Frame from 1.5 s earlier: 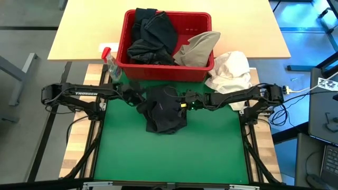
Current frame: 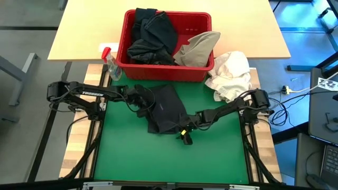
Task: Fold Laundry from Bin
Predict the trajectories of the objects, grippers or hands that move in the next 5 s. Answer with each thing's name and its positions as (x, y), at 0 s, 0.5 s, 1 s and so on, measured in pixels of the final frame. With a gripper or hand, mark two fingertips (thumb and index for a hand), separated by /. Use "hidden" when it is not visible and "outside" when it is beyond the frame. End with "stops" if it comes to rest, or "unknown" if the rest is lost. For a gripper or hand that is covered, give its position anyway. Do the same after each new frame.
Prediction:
left gripper: (153, 102)/(151, 109) (154, 100)/(152, 105) (149, 99)/(148, 106) (150, 95)/(149, 101) (151, 91)/(150, 97) (153, 93)/(152, 98) (156, 95)/(154, 100) (158, 97)/(156, 101) (157, 95)/(155, 102) (152, 101)/(150, 108) (154, 107)/(153, 112)
right gripper: (172, 128)/(171, 126) (172, 127)/(171, 124) (172, 127)/(171, 124) (173, 126)/(172, 123) (173, 126)/(172, 123) (172, 123)/(171, 119) (170, 120)/(169, 116) (169, 121)/(168, 116) (175, 119)/(174, 115) (179, 118)/(178, 114) (180, 118)/(179, 115)

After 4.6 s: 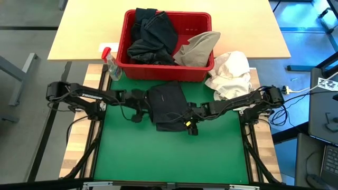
black folded garment: (168, 107) (168, 107) (170, 107) (173, 107) (173, 107) (173, 108) (173, 108) (177, 112) (182, 115) (181, 115) (180, 112)
left gripper: (151, 103)/(149, 110) (155, 107)/(154, 112) (161, 109)/(160, 112) (164, 110)/(163, 112) (163, 110)/(163, 113) (161, 106)/(160, 110) (154, 97)/(152, 102) (152, 100)/(151, 106) (158, 98)/(159, 104) (159, 100)/(159, 106) (156, 104)/(155, 111)
right gripper: (180, 118)/(179, 115) (180, 118)/(179, 115) (183, 119)/(182, 116) (179, 124)/(178, 120) (180, 126)/(179, 122) (183, 127)/(182, 123) (184, 127)/(183, 123) (189, 127)/(188, 124) (194, 127)/(193, 123) (196, 126)/(195, 122) (194, 122)/(193, 117)

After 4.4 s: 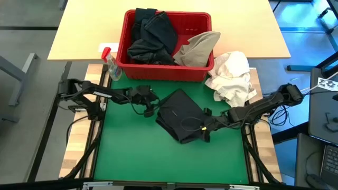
black folded garment: (182, 116) (181, 113) (179, 110) (179, 109) (180, 109) (181, 108) (183, 107) (186, 107) (188, 106) (188, 105) (189, 104)
left gripper: (160, 100)/(160, 105) (156, 103)/(156, 110) (153, 107)/(152, 114) (157, 110)/(155, 118) (161, 112)/(159, 120) (165, 112)/(163, 120) (169, 110)/(167, 116) (172, 109)/(171, 114) (173, 108)/(172, 111) stops
right gripper: (196, 127)/(195, 123) (194, 123)/(194, 118) (193, 118)/(192, 113) (189, 125)/(188, 120) (185, 131)/(184, 126) (183, 132)/(182, 127) (183, 131)/(182, 126) (183, 131)/(182, 126) (181, 130)/(181, 125) (180, 125)/(180, 121) (181, 122)/(181, 119)

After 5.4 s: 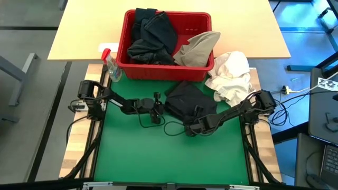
black folded garment: (190, 103) (191, 103) (193, 105) (194, 103) (194, 104) (193, 104) (193, 105) (192, 106) (192, 108) (192, 113) (193, 119)
left gripper: (172, 108)/(172, 111) (173, 108)/(172, 110) (180, 101)/(179, 104) (187, 90)/(186, 93) (184, 93)/(184, 95) (182, 95)/(181, 98) (179, 96)/(178, 100) (177, 94)/(175, 100) (174, 94)/(171, 101) (170, 94)/(167, 101) (171, 99)/(168, 107)
right gripper: (183, 122)/(183, 119) (183, 121)/(183, 119) (190, 116)/(190, 113) (198, 107)/(198, 105) (196, 111)/(196, 108) (194, 114)/(194, 111) (191, 117)/(191, 114) (190, 119)/(190, 115) (190, 121)/(190, 118) (191, 124)/(191, 120) (193, 126)/(193, 121)

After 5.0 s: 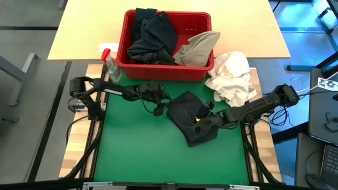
black folded garment: (192, 119) (200, 123) (207, 128) (208, 128) (213, 125) (221, 131) stops
left gripper: (171, 99)/(168, 107) (170, 98)/(168, 106) (170, 98)/(167, 105) (170, 102)/(169, 109) (168, 102)/(168, 110) (168, 102)/(168, 110) (168, 102)/(168, 109) (162, 95)/(163, 103) (157, 89)/(158, 97) (151, 76)/(154, 83) (145, 63)/(150, 68)
right gripper: (193, 126)/(192, 121) (198, 131)/(197, 127) (203, 137)/(202, 133) (195, 129)/(195, 125) (199, 121)/(200, 118) (209, 135)/(209, 131) (204, 129)/(204, 124) (200, 125)/(201, 119) (196, 121)/(197, 114) (184, 110)/(186, 103) (172, 98)/(175, 91)

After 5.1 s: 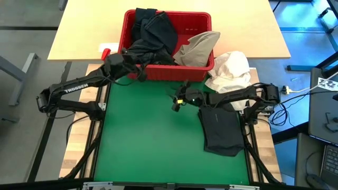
beige garment: (196, 50) (196, 50) (196, 50) (196, 50) (196, 50) (195, 50) (194, 50) (191, 49) (186, 61) (182, 73) (178, 107)
left gripper: (144, 60)/(148, 64) (146, 62)/(151, 67) (146, 62)/(151, 67) (146, 62)/(151, 67) (146, 62)/(151, 67) (146, 62)/(151, 67) (146, 62)/(151, 67) (147, 62)/(152, 68) (148, 69)/(152, 76) (149, 75)/(152, 84) (149, 86)/(148, 96)
right gripper: (168, 95)/(172, 88) (179, 74)/(183, 65) (203, 42)/(208, 34) (211, 44)/(214, 34) (212, 43)/(215, 35) (210, 39)/(211, 36) (206, 38)/(207, 36) (200, 39)/(200, 37) (195, 48)/(195, 46) (190, 58)/(190, 56) (187, 85)/(187, 83)
human hand: outside outside (233, 173)/(246, 170) (244, 173)/(255, 170) (247, 175)/(254, 170) (240, 172)/(253, 167) (236, 165)/(248, 161) (234, 169)/(245, 166) outside outside outside

